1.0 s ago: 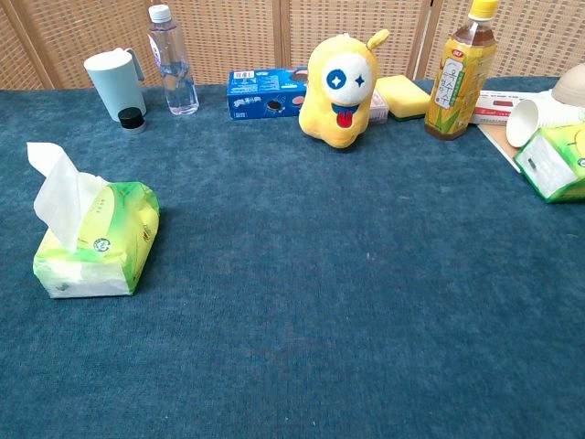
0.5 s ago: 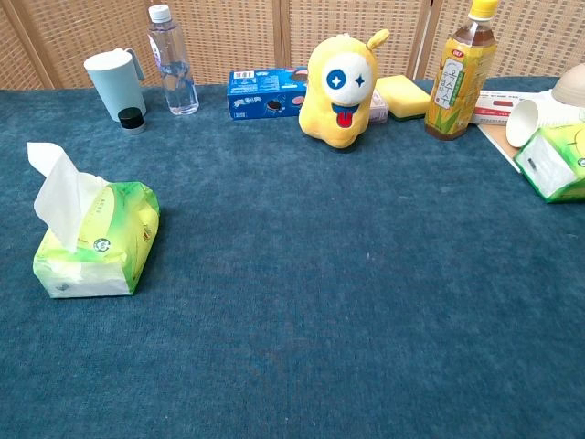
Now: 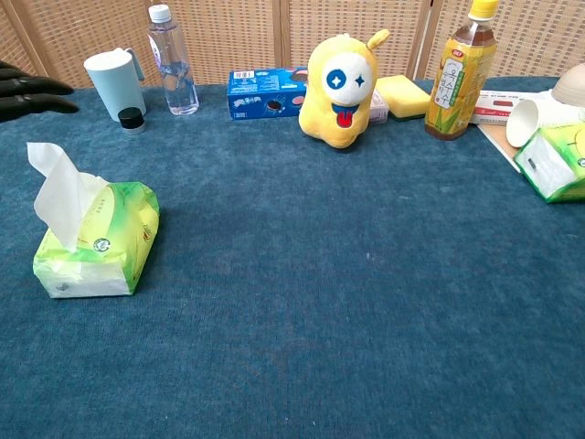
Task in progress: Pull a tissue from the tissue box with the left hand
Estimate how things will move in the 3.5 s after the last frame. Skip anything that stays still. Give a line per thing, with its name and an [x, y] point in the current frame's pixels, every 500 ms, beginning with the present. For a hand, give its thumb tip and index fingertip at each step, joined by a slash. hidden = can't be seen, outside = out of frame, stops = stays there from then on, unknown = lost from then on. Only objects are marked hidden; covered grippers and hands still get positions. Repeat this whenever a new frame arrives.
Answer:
white tissue: [67, 195] [68, 196] [85, 209] [53, 148] [28, 117] [19, 198] [20, 223] [18, 231]
left robot hand: [0, 174]/[79, 109] [48, 200]/[140, 145] [106, 196]/[113, 191] [77, 178]/[85, 172] outside outside outside outside

